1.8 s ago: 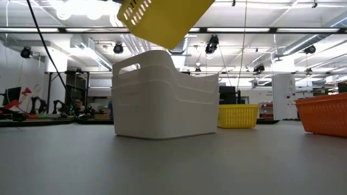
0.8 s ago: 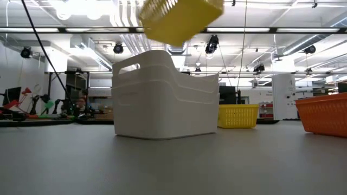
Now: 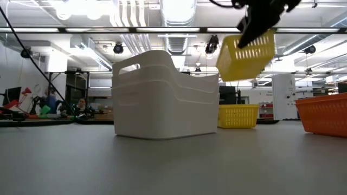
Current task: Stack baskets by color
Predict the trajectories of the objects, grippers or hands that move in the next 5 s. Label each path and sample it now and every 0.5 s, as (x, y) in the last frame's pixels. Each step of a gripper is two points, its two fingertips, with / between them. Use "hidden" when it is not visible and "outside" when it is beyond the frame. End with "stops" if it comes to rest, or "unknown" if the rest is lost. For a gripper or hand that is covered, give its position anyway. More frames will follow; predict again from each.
yellow perforated basket: (246, 55) (239, 83) (236, 97) (237, 103) (237, 108) (237, 114) stops
orange perforated basket: hidden hidden hidden hidden hidden hidden hidden hidden hidden (26, 46) (39, 36)
robot's left gripper: outside outside outside outside outside outside (86, 42)/(91, 26) outside outside (25, 36)/(25, 36) outside
robot's right gripper: (238, 47)/(238, 47) (228, 80)/(228, 80) (226, 96)/(226, 96) (227, 106)/(227, 105) (228, 91)/(228, 91) (218, 54)/(218, 56) (219, 39)/(219, 40) (219, 42)/(219, 43) (222, 50)/(221, 50) (225, 51)/(223, 54) (221, 4)/(215, 15)

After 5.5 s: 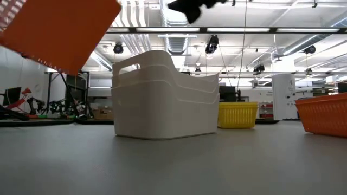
orange perforated basket: (55, 23) (54, 25) (54, 28) (62, 30) (69, 28) (103, 26) (160, 22) (220, 24) (277, 51) (316, 68) (324, 76)
robot's right gripper: outside/(170, 5) outside outside outside outside outside outside (223, 3)/(223, 3) (304, 37)/(304, 37) outside outside

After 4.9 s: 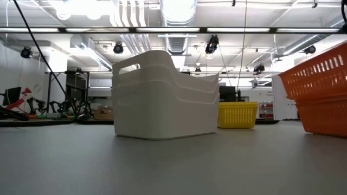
orange perforated basket: (323, 75) (329, 81) (331, 81) (332, 80) (335, 83) (336, 93) (338, 99) stops
orange perforated basket: (329, 115) (335, 115) (337, 115) stops
robot's left gripper: outside outside outside outside outside outside outside outside outside outside (83, 28)/(79, 27)
robot's right gripper: outside outside outside outside outside outside outside outside (307, 1)/(307, 1) (274, 14)/(274, 14) (259, 36)/(259, 36)

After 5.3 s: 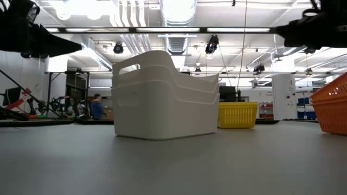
orange perforated basket: (339, 99) (339, 99) (339, 99) (339, 109) stops
robot's left gripper: (80, 47)/(79, 47) (79, 54)/(78, 46) (86, 35)/(84, 24) (102, 18)/(101, 7) (85, 34)/(84, 28) (81, 29)/(81, 22) stops
robot's right gripper: (274, 33)/(274, 33) outside outside outside (303, 37)/(303, 37) (274, 33)/(274, 33) (268, 35)/(268, 35) stops

